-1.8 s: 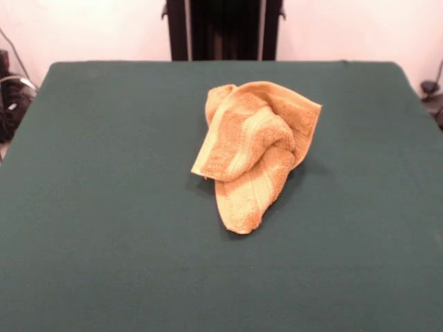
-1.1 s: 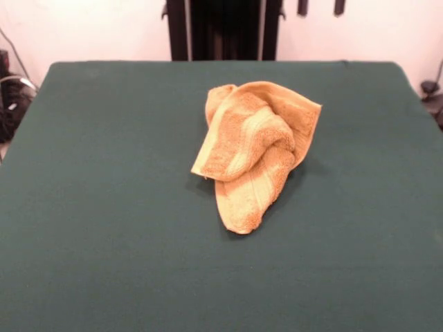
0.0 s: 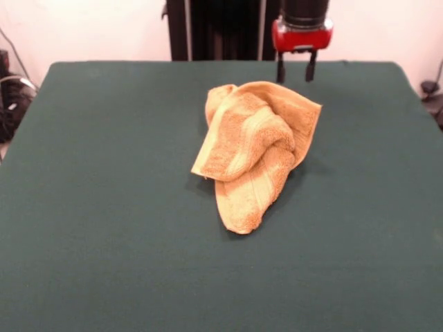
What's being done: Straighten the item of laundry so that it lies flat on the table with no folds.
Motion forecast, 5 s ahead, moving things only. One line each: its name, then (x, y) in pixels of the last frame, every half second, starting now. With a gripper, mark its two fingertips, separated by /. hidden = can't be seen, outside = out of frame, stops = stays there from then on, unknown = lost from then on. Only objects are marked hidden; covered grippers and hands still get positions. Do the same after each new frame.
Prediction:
gripper: (312, 80)/(291, 82) (313, 82)/(293, 84) (322, 73)/(302, 76) (320, 58)/(300, 61) (305, 69)/(284, 72) (300, 76)/(280, 79) (304, 85)/(285, 89) (306, 85)/(287, 89) (307, 83)/(287, 87) (315, 74)/(295, 77) (330, 65)/(309, 68)

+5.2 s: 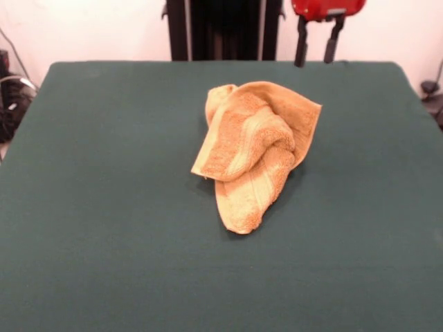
orange towel: (254, 147) (254, 147) (254, 147) (254, 147) (254, 147) (254, 147) (254, 147) (255, 147) (252, 144) (244, 143) (235, 146)
gripper: (331, 57)/(310, 60) (308, 58)/(284, 60) (291, 64)/(266, 65) (313, 68)/(291, 71) (302, 78)/(280, 82) (293, 81)/(270, 84) (316, 87)/(294, 91) (324, 104)/(305, 110) (299, 118)/(280, 123) (294, 120)/(276, 124) (281, 122)/(261, 127)

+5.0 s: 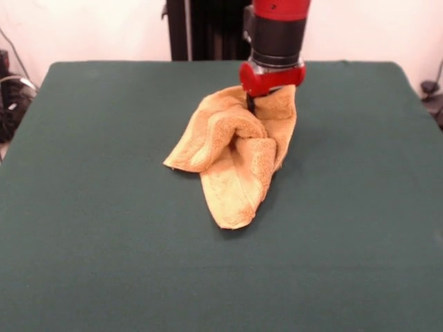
orange towel: (235, 146) (235, 146) (236, 145) (232, 138) (223, 115) (212, 99) (185, 103) (136, 94) (82, 74) (73, 58) (48, 17)
gripper: (281, 122)/(261, 127) (281, 123)/(261, 127) (270, 125)/(270, 125) (267, 108)/(267, 108) (245, 57)/(245, 57) (226, 33)/(226, 33) (180, 22)/(180, 22) outside outside outside outside

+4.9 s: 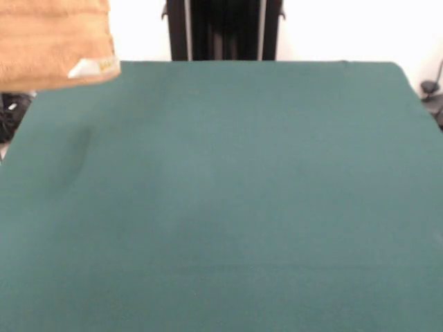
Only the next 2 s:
orange towel: (50, 19) (41, 8) (62, 3) (223, 14) (164, 17)

